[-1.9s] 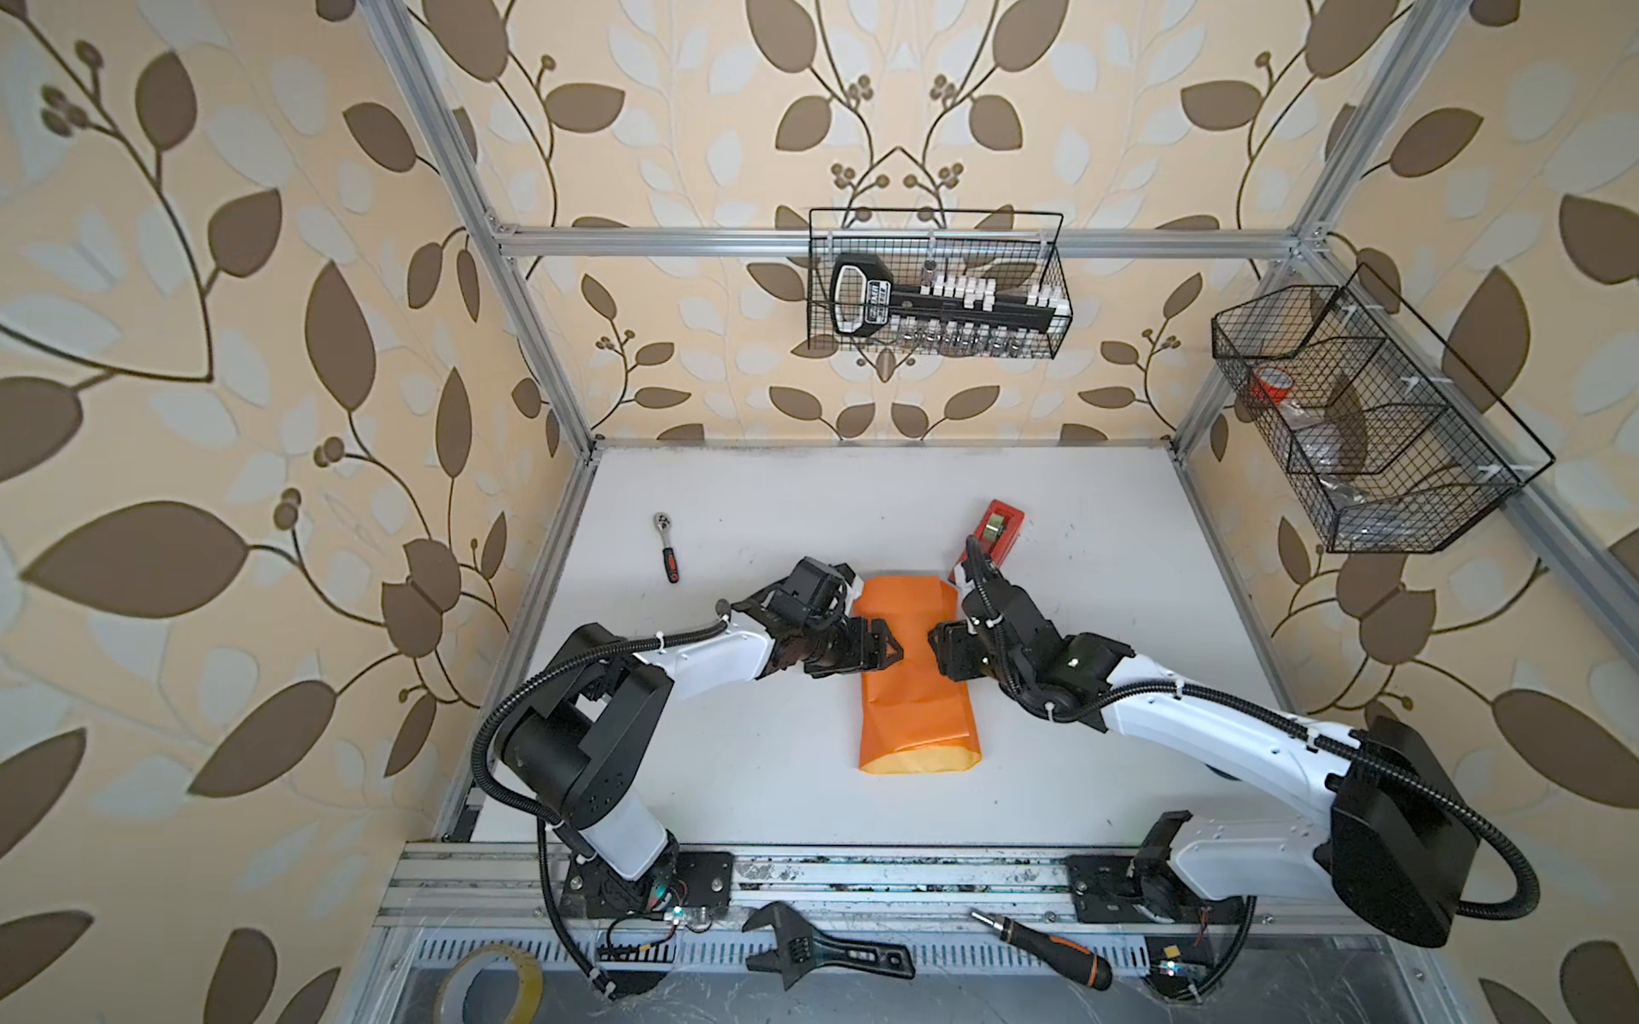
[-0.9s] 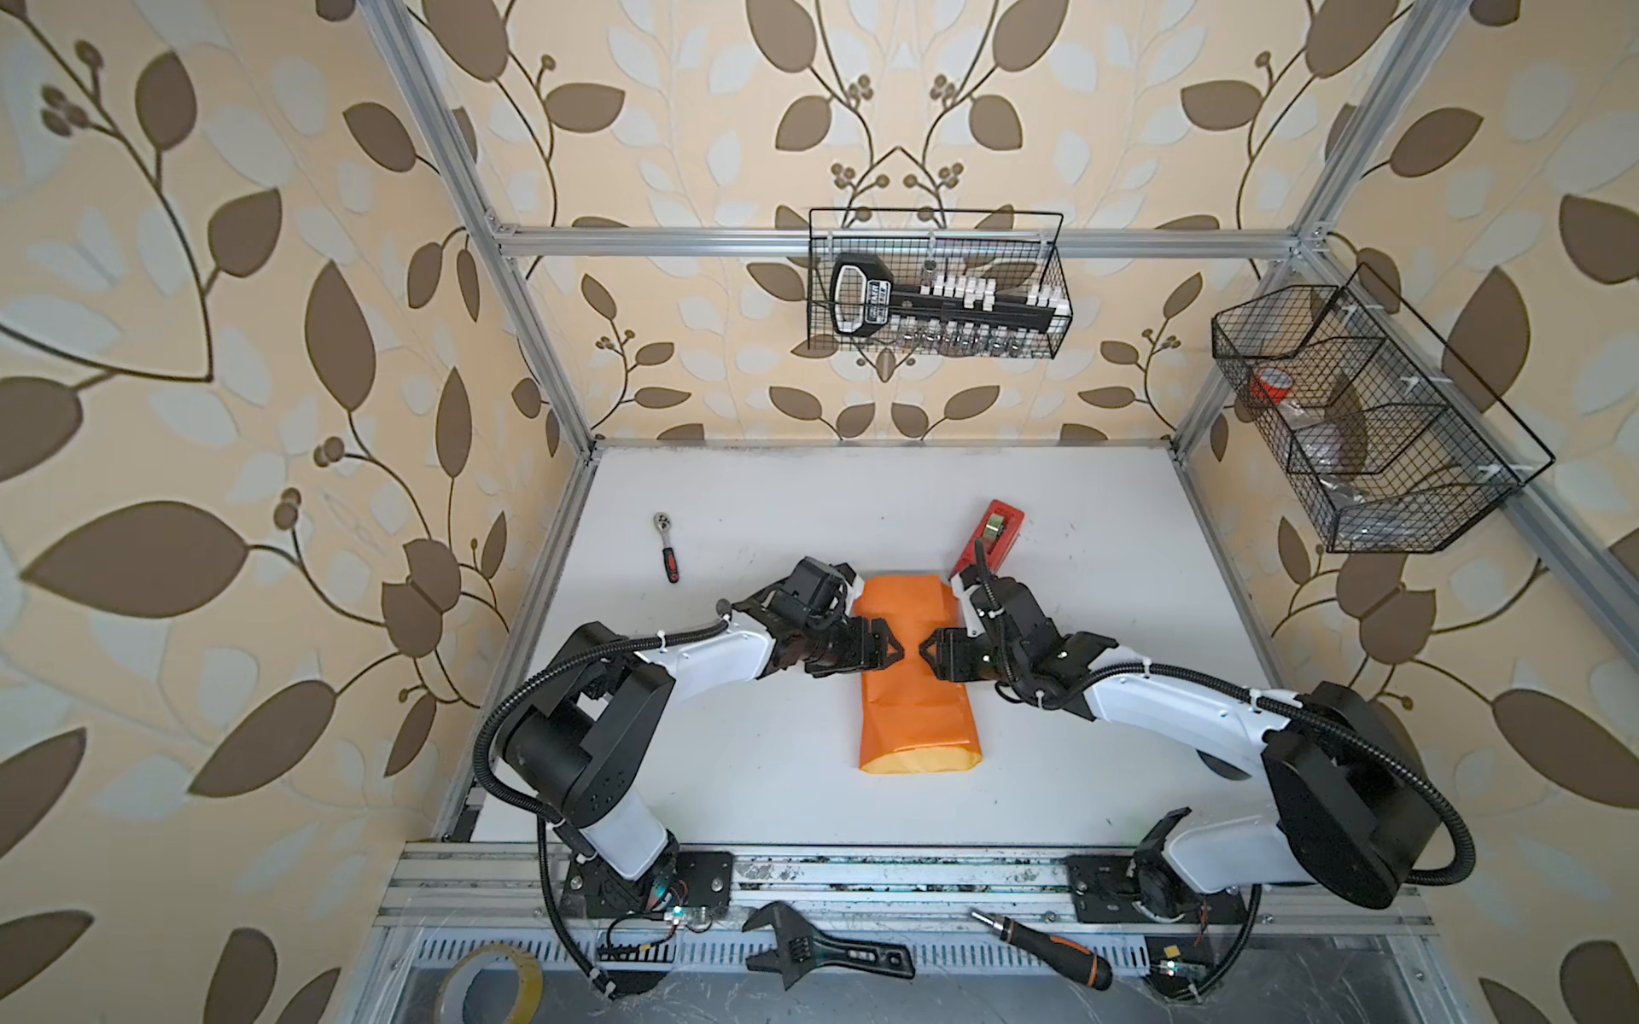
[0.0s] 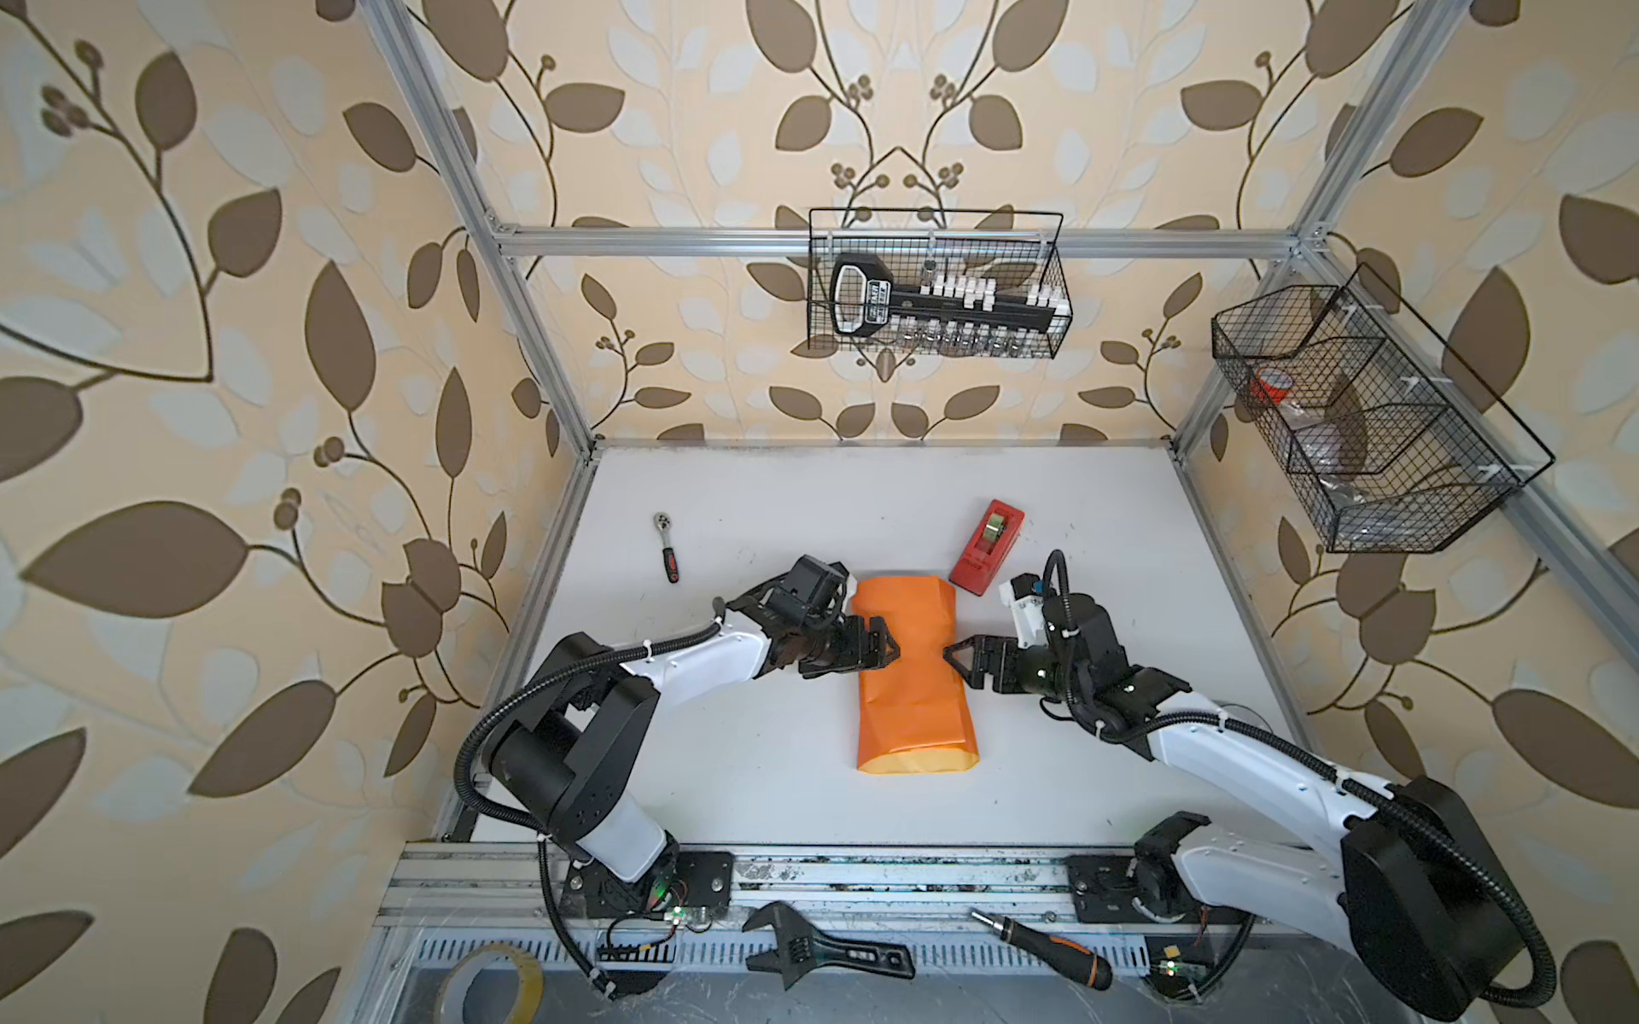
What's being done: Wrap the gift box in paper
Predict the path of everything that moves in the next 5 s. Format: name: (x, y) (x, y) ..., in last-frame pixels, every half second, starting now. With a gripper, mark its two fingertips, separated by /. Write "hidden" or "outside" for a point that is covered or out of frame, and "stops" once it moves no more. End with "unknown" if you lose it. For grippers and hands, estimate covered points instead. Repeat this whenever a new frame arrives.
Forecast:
gift box in orange wrapping paper: (914, 668) (912, 668) (890, 655) (876, 645) stops
left gripper: (899, 655)/(899, 645) (901, 650)/(901, 640) (880, 641)/(877, 630) (862, 676)/(861, 666) (861, 713)/(861, 703) (858, 712)/(858, 702) stops
right gripper: (942, 658)/(942, 648) (917, 668)/(919, 660) (894, 651)/(897, 642) (889, 667)/(891, 657) (895, 695)/(897, 685) (901, 703)/(904, 693) (901, 704)/(904, 694) (905, 703)/(908, 693) (910, 701)/(912, 691) stops

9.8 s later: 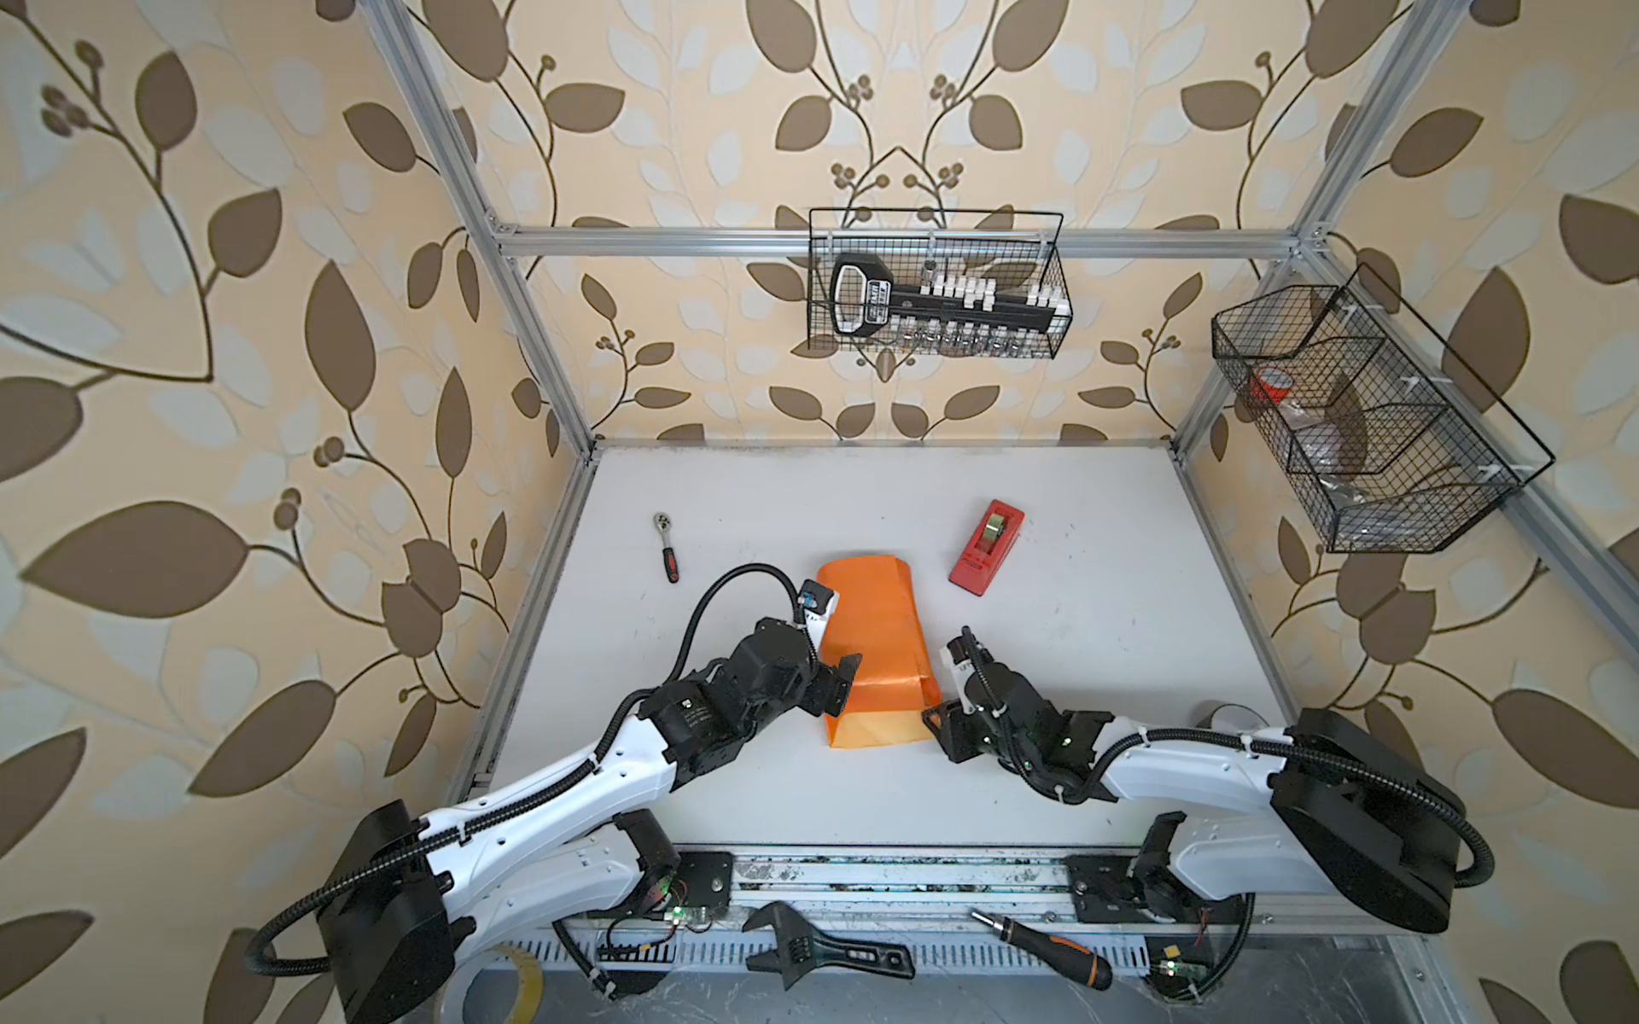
left gripper: (843, 709)/(858, 658) (853, 727)/(889, 694) (843, 730)/(873, 717) (845, 726)/(879, 713) (847, 722)/(882, 710) (851, 717)/(885, 706) (855, 719)/(891, 704) stops

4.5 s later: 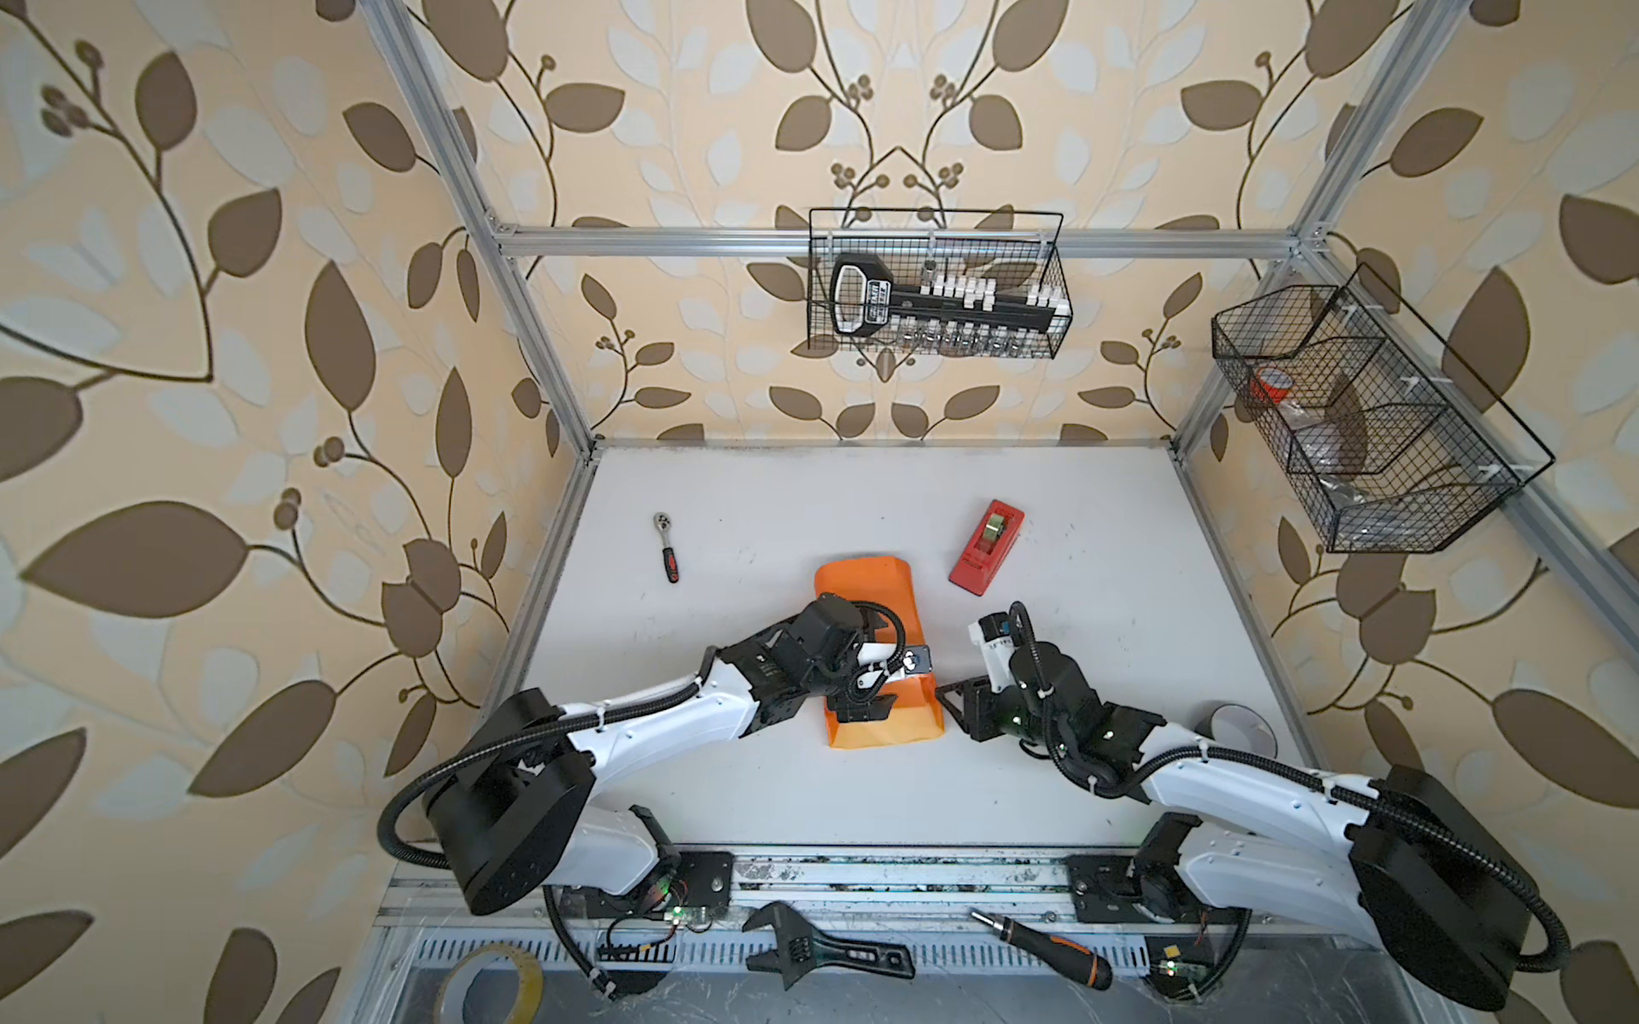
right gripper: (935, 696)/(937, 689) (937, 699)/(939, 692) (939, 702)/(941, 695) (940, 703)/(942, 695) (942, 700)/(945, 692) (950, 696)/(953, 688) (936, 704)/(939, 696) (919, 704)/(922, 694) (912, 698)/(915, 689) stops

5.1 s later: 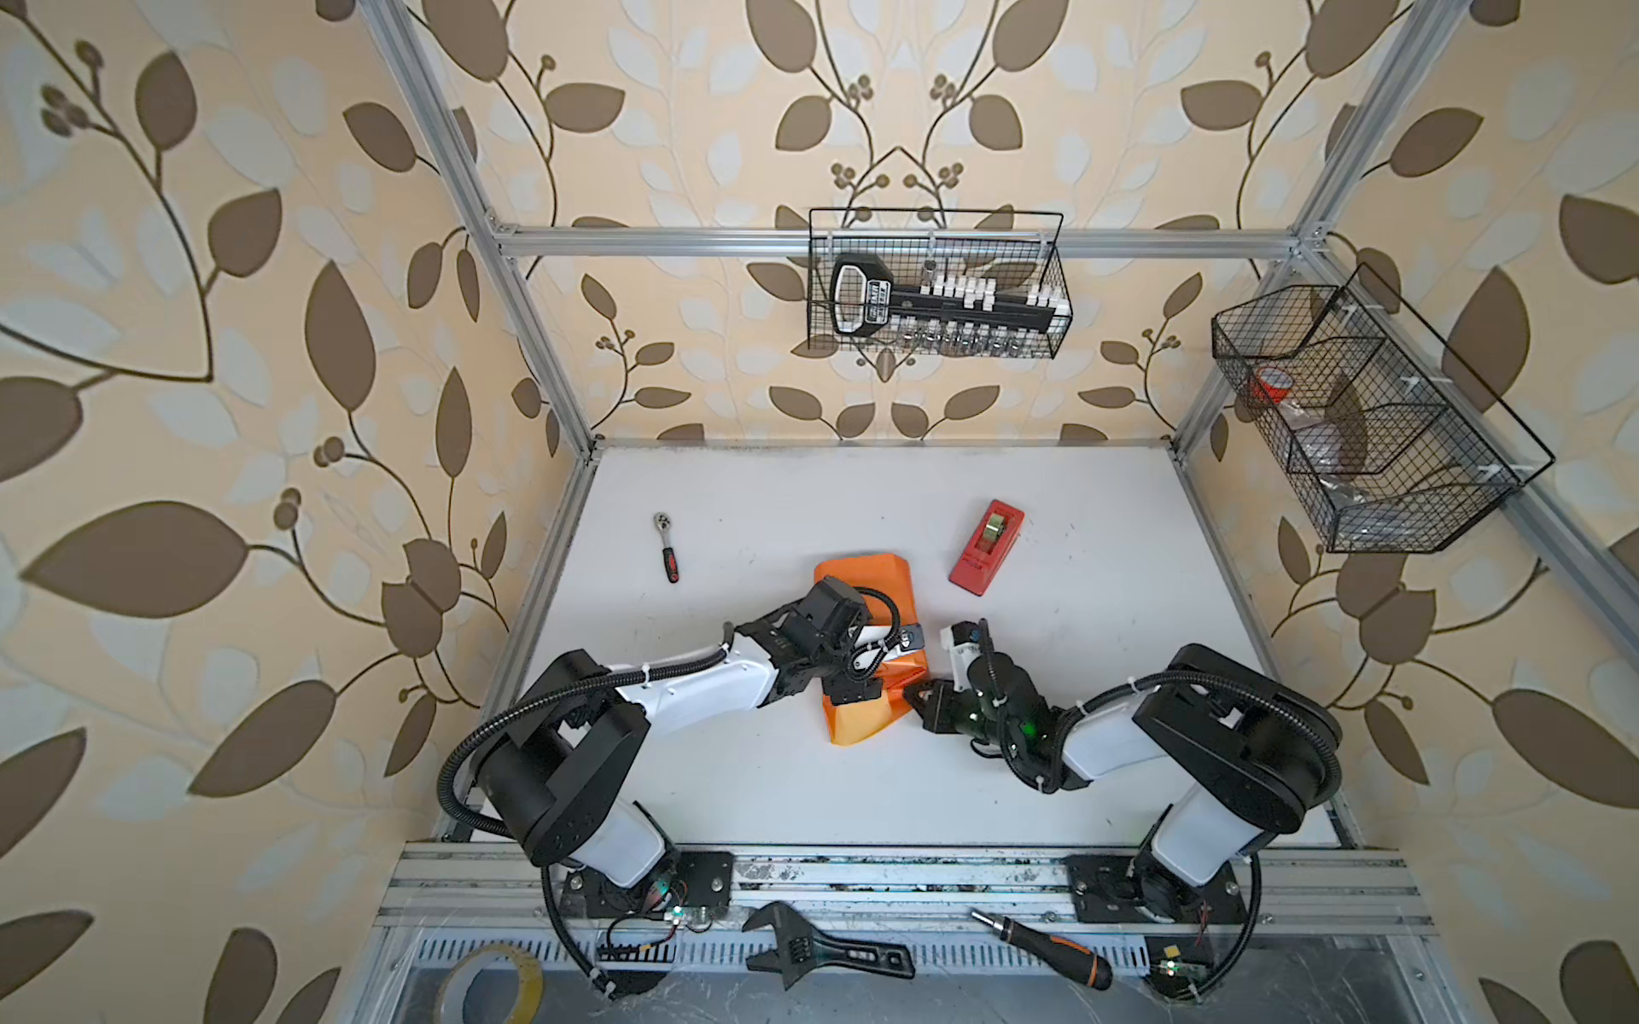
left gripper: (850, 699)/(881, 689) (850, 699)/(881, 689) (850, 698)/(881, 688) (850, 696)/(881, 686) (850, 696)/(881, 686) (851, 696)/(881, 686) (853, 693)/(884, 680) (851, 690)/(890, 650) (807, 721)/(827, 675) (792, 727)/(799, 700) (803, 727)/(807, 705)
right gripper: (901, 694)/(907, 686) (901, 709)/(904, 701) (896, 716)/(901, 708) (899, 708)/(904, 700) (896, 714)/(901, 706) (909, 695)/(912, 687) (913, 679)/(916, 671) (926, 642)/(929, 634) (907, 636)/(910, 628) (894, 658)/(897, 650) (898, 670)/(900, 662)

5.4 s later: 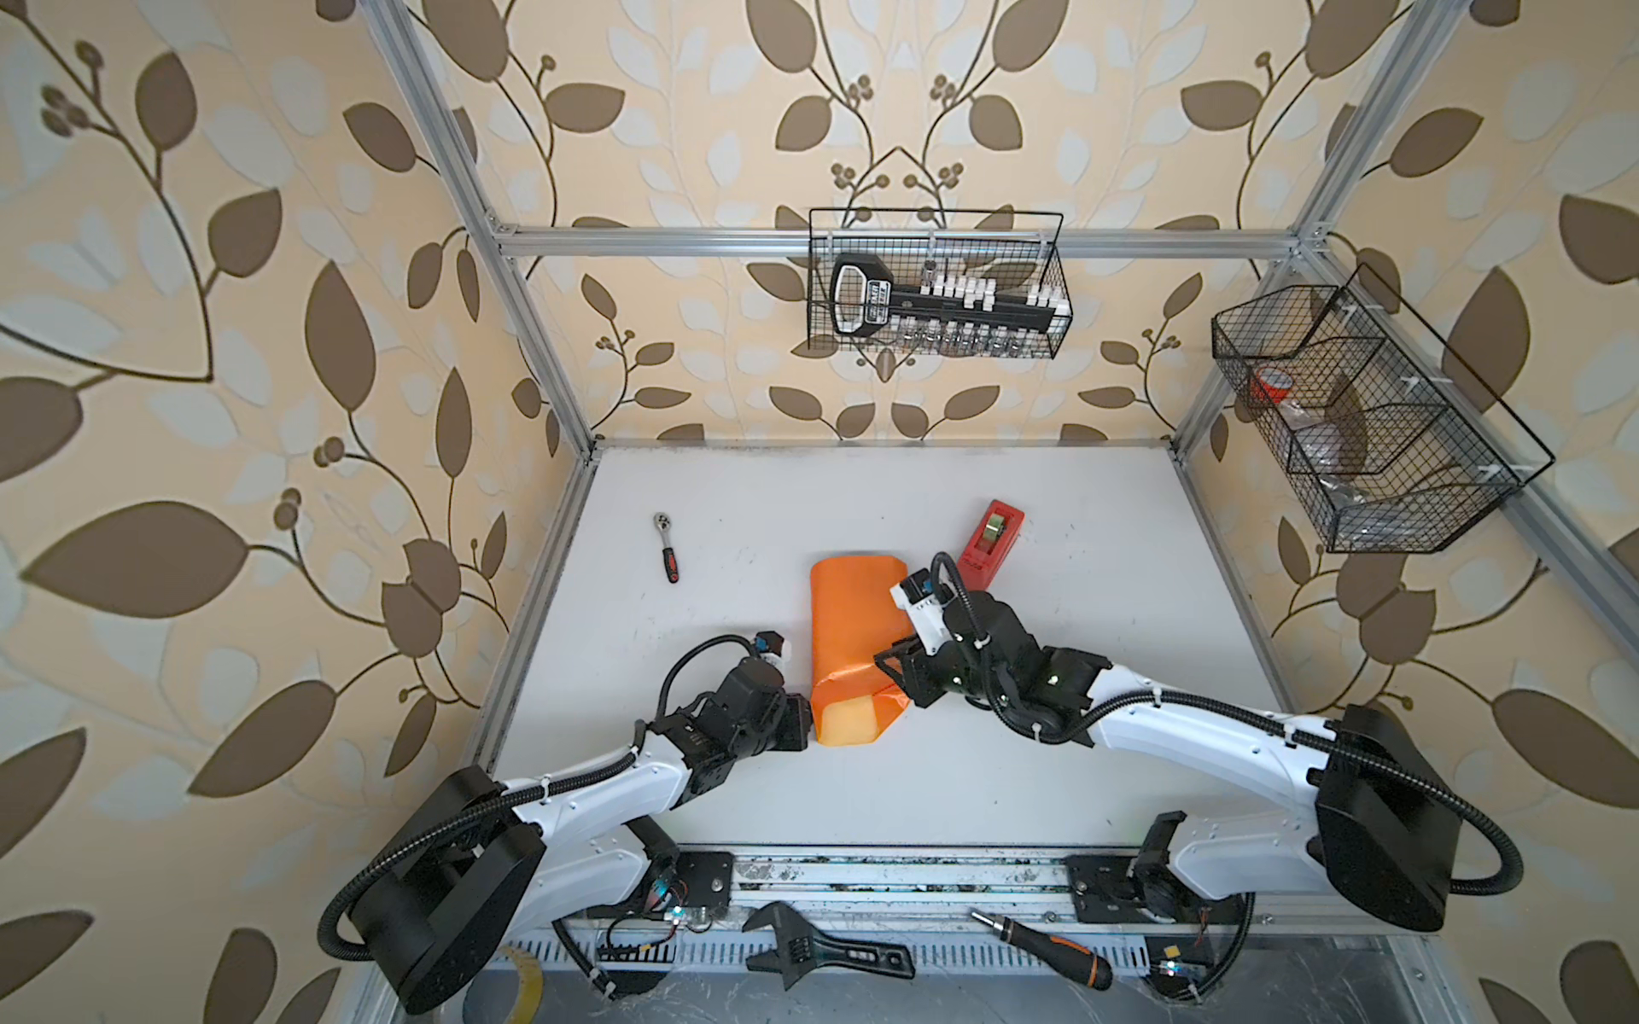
left gripper: (809, 724)/(812, 709) (809, 724)/(812, 712) (825, 722)/(827, 712) (835, 717)/(835, 707) (845, 709)/(843, 699) (847, 707)/(844, 697) (850, 707)/(845, 696) (853, 709)/(848, 699) (858, 723)/(852, 713) (871, 736)/(865, 728) (871, 732)/(863, 724)

